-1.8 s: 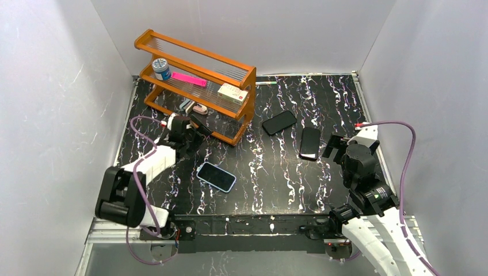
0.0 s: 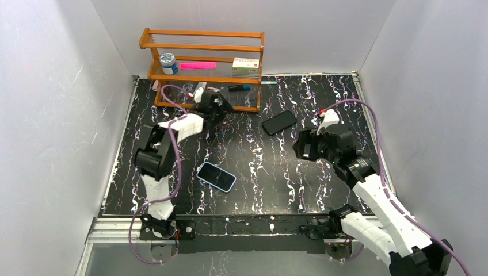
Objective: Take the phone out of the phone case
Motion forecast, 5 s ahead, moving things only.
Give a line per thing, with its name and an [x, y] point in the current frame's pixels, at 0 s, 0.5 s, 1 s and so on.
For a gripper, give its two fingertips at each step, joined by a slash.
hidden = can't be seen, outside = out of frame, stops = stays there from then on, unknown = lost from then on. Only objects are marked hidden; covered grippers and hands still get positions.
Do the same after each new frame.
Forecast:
black smartphone: [217, 177] [217, 177] [217, 177] [217, 177] [217, 177] [218, 176] [224, 176] [236, 171] [239, 170] [239, 170] [240, 159]
light blue phone case: [217, 177] [217, 177] [217, 177] [217, 177] [217, 177] [218, 176] [224, 176] [236, 171] [239, 170] [239, 170] [240, 159]
left gripper: [233, 109]/[217, 124] [196, 126]/[176, 148] [209, 154]/[185, 173] [220, 158]/[202, 175] [223, 158]/[206, 176] [226, 159]/[210, 176] [233, 160]/[214, 175] [240, 159]/[224, 176] [244, 159]/[228, 176] [243, 159]/[227, 176] [238, 148]/[227, 160]
right gripper: [294, 147]/[299, 159] [287, 148]/[294, 159] [286, 149]/[293, 160] [287, 150]/[293, 161] [286, 150]/[292, 162] [282, 153]/[290, 163] [271, 160]/[282, 169] [259, 166]/[271, 171] [250, 174]/[260, 177] [248, 175]/[256, 178] [248, 167]/[254, 169]

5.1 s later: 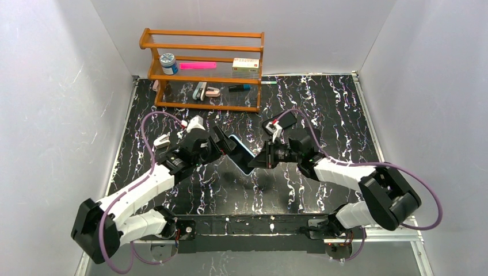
black smartphone: [240, 155] [248, 141] [247, 133] [244, 128] [240, 123] [238, 118] [237, 113] [238, 113] [238, 113] [236, 117] [228, 117]
light blue phone case: [240, 155] [248, 141] [247, 133] [244, 128] [240, 123] [238, 118] [237, 113] [238, 113] [238, 113] [236, 117] [228, 117]
left gripper: [236, 144]/[227, 154] [234, 135]/[227, 146] [233, 123]/[227, 130] [237, 117]/[233, 122] [239, 115]/[235, 119] [237, 112]/[232, 116] [234, 107]/[230, 112] [235, 107]/[231, 113] [235, 107]/[231, 112] [234, 109]/[229, 115] [226, 111]/[222, 115]
right gripper: [249, 164]/[254, 166] [254, 151]/[259, 155] [253, 144]/[258, 148] [250, 140]/[255, 143] [247, 136]/[252, 139] [246, 132]/[250, 135] [246, 130]/[251, 133] [246, 130]/[250, 133] [245, 129]/[249, 133] [244, 134]/[244, 138] [247, 136]/[243, 145]

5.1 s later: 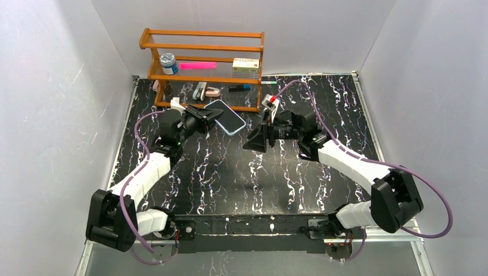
black smartphone: [225, 117] [226, 119] [230, 121] [232, 123] [233, 122] [233, 121] [232, 117] [234, 114] [237, 113] [239, 112] [240, 110]
light blue phone case: [225, 117] [226, 119] [230, 121] [232, 123] [233, 122] [233, 121] [232, 117] [234, 114] [237, 113] [239, 112] [240, 110]
left gripper: [223, 111]/[220, 115] [227, 112]/[223, 115] [233, 115]/[228, 117] [236, 116]/[231, 118] [237, 115]/[232, 117] [236, 114]/[231, 116] [235, 110]/[230, 112] [237, 105]/[232, 108] [239, 104]/[235, 107] [242, 103]/[237, 106] [242, 101]/[238, 105]
right gripper: [248, 136]/[243, 147] [250, 138]/[245, 152] [248, 135]/[243, 151] [247, 133]/[242, 148] [247, 133]/[242, 147] [246, 134]/[242, 146] [245, 133]/[241, 142] [254, 120]/[244, 138] [254, 120]/[250, 133] [253, 122]/[255, 128] [254, 121]/[258, 126]

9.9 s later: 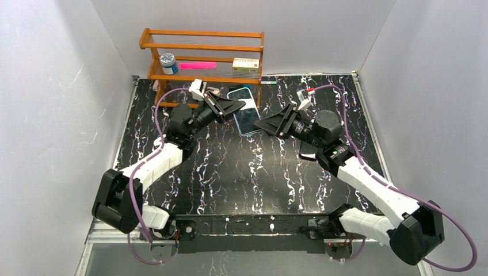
black smartphone: [245, 112] [248, 111] [248, 109] [249, 105] [249, 103] [249, 102] [249, 102] [250, 102] stops
light blue phone case: [245, 112] [248, 111] [248, 109] [249, 105] [249, 103] [249, 102] [249, 102] [250, 102] stops
left gripper: [246, 102]/[241, 107] [249, 101]/[244, 106] [245, 108]/[241, 113] [242, 123]/[238, 128] [244, 124]/[240, 130] [244, 124]/[240, 130] [245, 125]/[241, 130] [244, 125]/[240, 130] [247, 126]/[242, 130] [250, 129]/[245, 135] [254, 128]/[250, 133]
right gripper: [255, 122]/[258, 127] [253, 120]/[257, 124] [255, 117]/[259, 121] [255, 113]/[259, 117] [255, 112]/[259, 116] [255, 111]/[260, 115] stops

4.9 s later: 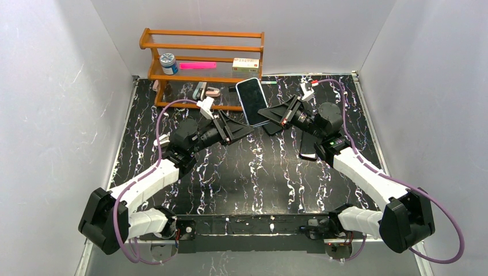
black smartphone: [253, 103] [254, 103] [255, 104] [253, 115] [252, 128] [249, 140] [244, 142] stops
light blue phone case: [253, 103] [254, 103] [255, 104] [237, 114] [223, 129] [225, 144] stops
left gripper: [254, 128]/[249, 133] [256, 129]/[252, 133] [251, 119]/[250, 127] [235, 126]/[233, 132] [221, 139]/[217, 143] [221, 151]/[217, 154] [224, 152]/[219, 155] [227, 150]/[217, 157] [229, 148]/[217, 156] [222, 146]/[212, 151] [206, 139]/[204, 151]
right gripper: [258, 111]/[262, 115] [259, 111]/[263, 115] [260, 112]/[264, 116] [258, 122]/[262, 126] [255, 134]/[259, 137] [252, 144]/[256, 147] [247, 148]/[251, 151] [244, 145]/[249, 154] [239, 145]/[244, 156] [238, 147]/[244, 156] [255, 123]/[259, 135]

